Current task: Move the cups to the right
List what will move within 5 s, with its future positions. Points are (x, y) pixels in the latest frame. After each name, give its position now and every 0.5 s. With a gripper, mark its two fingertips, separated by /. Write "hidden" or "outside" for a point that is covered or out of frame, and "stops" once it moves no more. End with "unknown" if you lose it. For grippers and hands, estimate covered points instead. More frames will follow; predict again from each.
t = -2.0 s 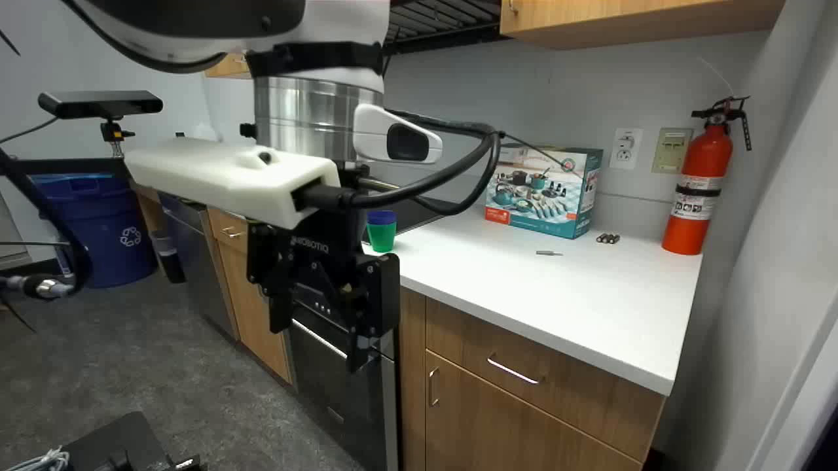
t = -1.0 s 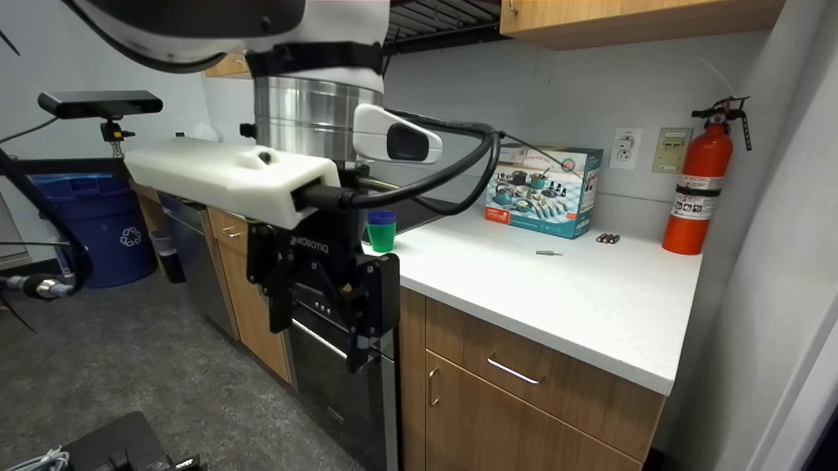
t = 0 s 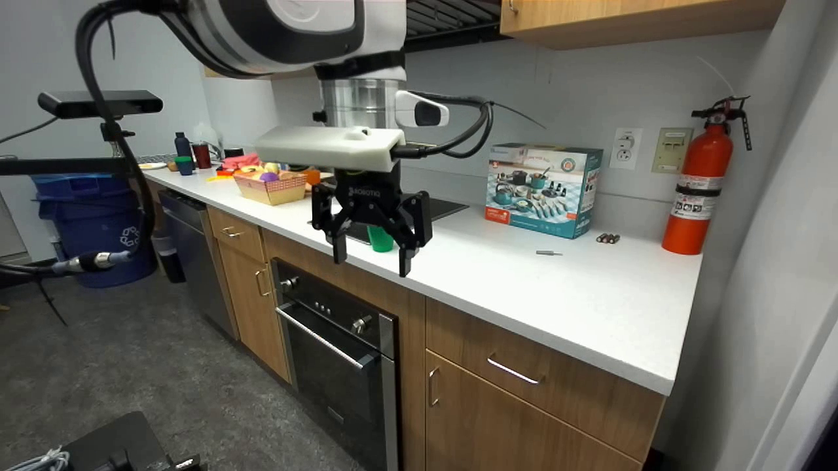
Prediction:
gripper: (402, 275)/(343, 262) (415, 233)/(363, 228) (417, 232)/(366, 227) (425, 227)/(375, 224) (413, 214)/(371, 212) (413, 200)/(379, 195) (410, 209)/(380, 201) (407, 222)/(377, 214) (410, 230)/(384, 226) (401, 231)/(392, 230) (401, 232)/(398, 231)

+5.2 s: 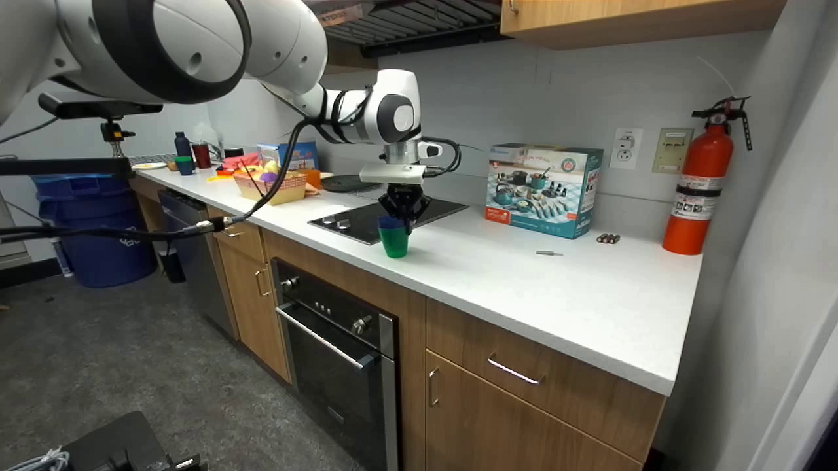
stacked green and blue cups: (393, 235) (426, 240) (461, 241) (502, 241) (531, 250) (537, 266) (536, 273) (535, 280) stops
gripper: (408, 233)/(405, 232) (441, 238)/(438, 237) (477, 239)/(474, 238) (522, 239)/(519, 239) (552, 251)/(549, 250) (557, 269)/(554, 268) (554, 279)/(551, 278) (549, 288)/(544, 285) (560, 288)/(533, 274) (563, 260)/(524, 243) (531, 217)/(493, 204)

